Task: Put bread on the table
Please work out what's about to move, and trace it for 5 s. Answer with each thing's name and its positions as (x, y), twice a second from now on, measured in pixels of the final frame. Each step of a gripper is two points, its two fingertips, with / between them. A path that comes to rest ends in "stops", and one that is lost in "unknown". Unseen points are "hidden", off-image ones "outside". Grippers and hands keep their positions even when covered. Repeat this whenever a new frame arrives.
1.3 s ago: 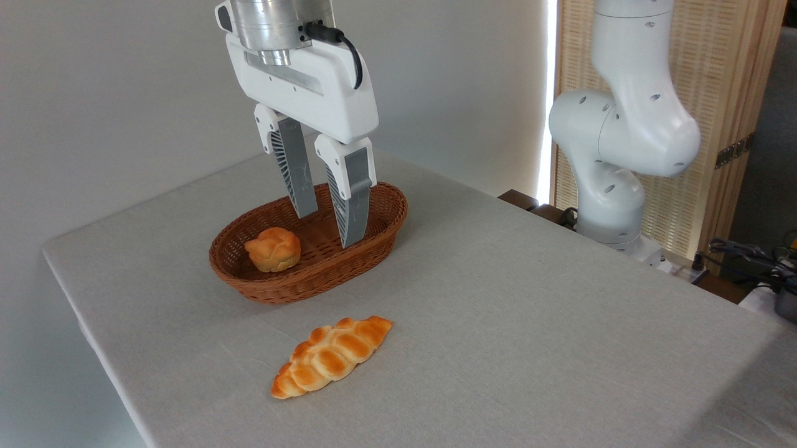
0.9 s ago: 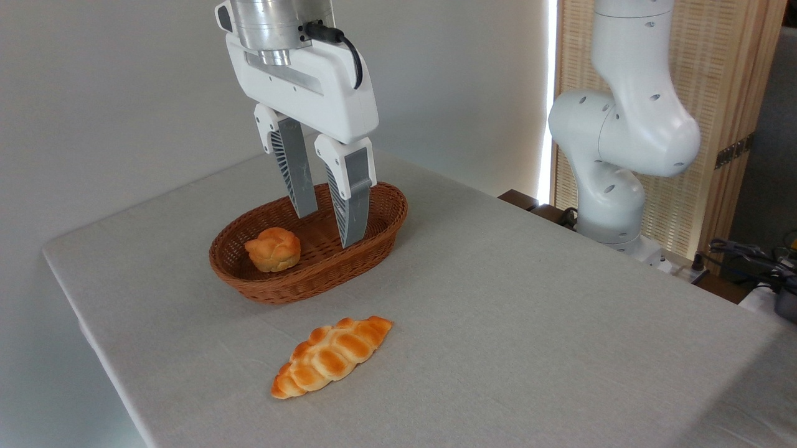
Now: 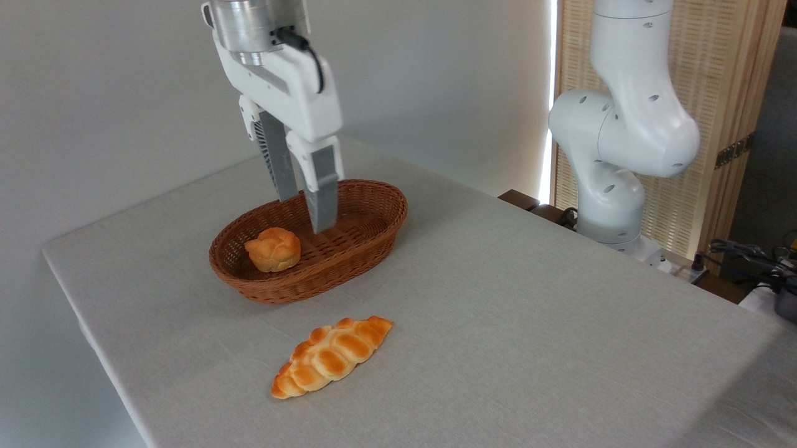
round bread roll: (273, 250) (273, 250) (273, 250) (274, 251) (276, 251) (276, 251) (275, 249) (275, 238) (324, 223) (398, 248) (431, 272)
robot gripper: (321, 231)/(286, 200) (289, 237)/(271, 209) (278, 252)/(267, 227) (281, 259)/(270, 234) (282, 259)/(273, 239) (281, 256)/(275, 243) (277, 253)/(274, 243) (277, 239)/(273, 231) (324, 224)/(320, 215) (395, 250)/(396, 239) (424, 275)/(426, 257)

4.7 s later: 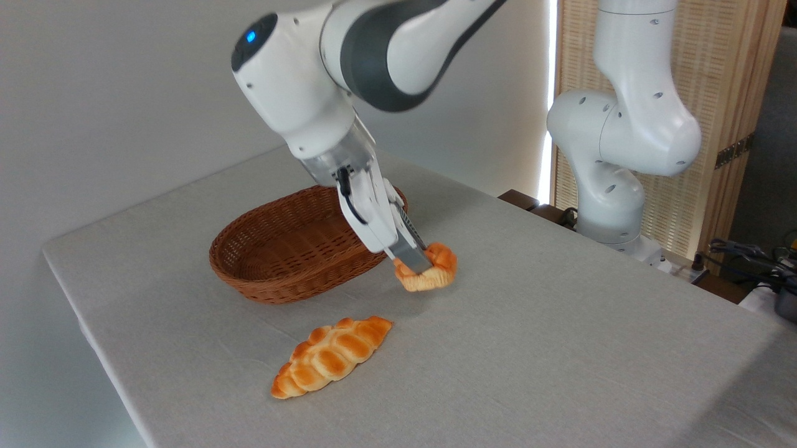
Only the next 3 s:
round bread roll: (426, 268) (434, 275) (441, 281) stops
robot gripper: (422, 270)/(426, 259) (425, 279)/(425, 256) (424, 284)/(419, 251) (381, 260)/(365, 227) (354, 235)/(315, 198) (347, 236)/(305, 209) (339, 228)/(295, 202)

